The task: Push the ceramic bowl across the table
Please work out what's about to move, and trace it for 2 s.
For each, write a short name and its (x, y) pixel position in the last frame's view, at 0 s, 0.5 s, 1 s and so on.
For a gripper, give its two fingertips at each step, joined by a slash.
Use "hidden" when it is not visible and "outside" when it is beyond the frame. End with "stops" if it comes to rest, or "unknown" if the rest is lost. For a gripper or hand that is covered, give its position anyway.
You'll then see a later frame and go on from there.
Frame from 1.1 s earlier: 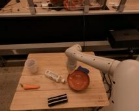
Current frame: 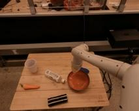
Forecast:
reddish-brown ceramic bowl: (78, 81) (78, 81) (78, 80) (74, 78) (69, 75)
robot's right gripper: (74, 72)/(73, 71) (75, 74)/(75, 73) (73, 76)/(73, 76) (66, 74)/(65, 74) (62, 72)/(62, 72)

